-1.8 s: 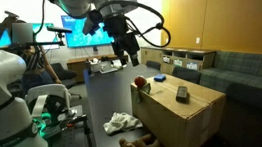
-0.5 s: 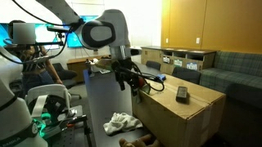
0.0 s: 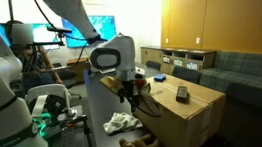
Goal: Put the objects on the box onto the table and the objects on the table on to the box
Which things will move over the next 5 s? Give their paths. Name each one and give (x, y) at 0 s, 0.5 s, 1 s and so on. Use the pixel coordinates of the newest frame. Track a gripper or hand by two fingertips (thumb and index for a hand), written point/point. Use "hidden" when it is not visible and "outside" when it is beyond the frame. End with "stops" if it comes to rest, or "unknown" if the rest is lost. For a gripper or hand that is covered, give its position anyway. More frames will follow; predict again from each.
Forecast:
brown plush animal: (141, 145) (141, 145) (141, 145) (141, 145) (141, 145) (141, 145) (141, 145) (142, 145) (142, 139) (141, 125) (142, 105)
gripper: (133, 112)/(123, 103) (134, 124)/(124, 114) (137, 138)/(126, 127) (141, 145)/(129, 134) outside/(129, 138) outside/(130, 139) outside/(132, 144) outside/(135, 145) (143, 143)/(141, 142) (137, 128)/(136, 127) (136, 110)/(134, 109)

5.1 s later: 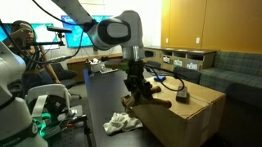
brown plush animal: (142, 100) (162, 71) (179, 58) (184, 60) (183, 67) (188, 78) (190, 82) (193, 86) stops
hand on the left: (25, 29)/(30, 32) (43, 37)/(47, 39) (53, 46)/(57, 48) (57, 51)/(60, 53) (56, 58)/(59, 59) (53, 61)/(56, 62) (49, 56)/(52, 58) (45, 51)/(48, 53) outside outside outside
gripper: (139, 102)/(137, 102) (158, 74)/(157, 74) (175, 62)/(173, 63) (182, 63)/(180, 63) (182, 69)/(181, 69) (185, 81)/(184, 81) (193, 85)/(190, 85) (196, 82)/(185, 81) (193, 81)/(177, 80) (184, 92)/(168, 90) (182, 99)/(166, 96)

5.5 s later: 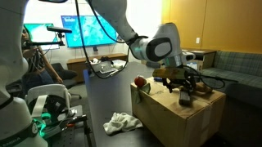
black rectangular eraser: (185, 98) (185, 98) (185, 98) (185, 98) (185, 98) (185, 98) (185, 98) (187, 98) (183, 99) (178, 100) (164, 104)
hand on the left: outside outside (32, 54)/(36, 57) (32, 55)/(37, 58) (34, 58)/(38, 60) (34, 61)/(39, 63) (34, 61)/(39, 63) (32, 57)/(36, 60) outside outside outside
gripper: (189, 95)/(172, 93) (190, 90)/(172, 91) (194, 93)/(175, 94) (193, 101)/(174, 100) (193, 102)/(174, 100) (194, 101)/(175, 99) (193, 103)/(178, 101) (193, 103)/(181, 101) (189, 104)/(178, 102) (185, 107)/(173, 104) (170, 111)/(159, 108)

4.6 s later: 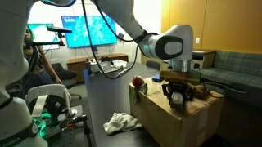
black rectangular eraser: (177, 100) (161, 104) (144, 106) (133, 109) (132, 114) (132, 130) (132, 142) (130, 144) (130, 144) hidden (130, 144)
hand on the right: (59, 82)/(62, 84) (57, 82)/(61, 84) (57, 82)/(60, 84) (57, 82)/(60, 84) (57, 82)/(60, 84) (57, 82)/(60, 84) (56, 82)/(59, 84) (55, 82)/(59, 84) (55, 82)/(58, 84) (53, 83)/(56, 85) outside
gripper: (183, 107)/(171, 105) (166, 112)/(155, 108) (149, 113)/(139, 109) (138, 115)/(129, 112) (136, 120)/(128, 116) (134, 125)/(125, 120) (136, 125)/(123, 118) (138, 131)/(125, 122) outside/(130, 134) outside outside

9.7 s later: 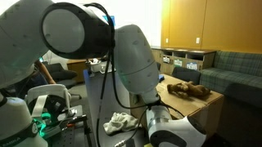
white and orange plastic bag: hidden hidden hidden hidden (191, 118) (186, 74) (179, 54) (177, 52) (178, 58) (180, 66) (182, 73)
hand on the left: outside outside outside outside outside (40, 41)/(45, 43) (50, 46)/(54, 48) (54, 51)/(58, 53) (56, 56)/(60, 57) (56, 59)/(60, 60) (55, 61)/(59, 62)
gripper: outside outside outside outside (177, 122)/(176, 121) (177, 80)/(176, 81) (175, 62)/(174, 63) (172, 59)/(172, 60) (173, 64)/(172, 65) (173, 71)/(172, 72) (174, 77)/(173, 77)

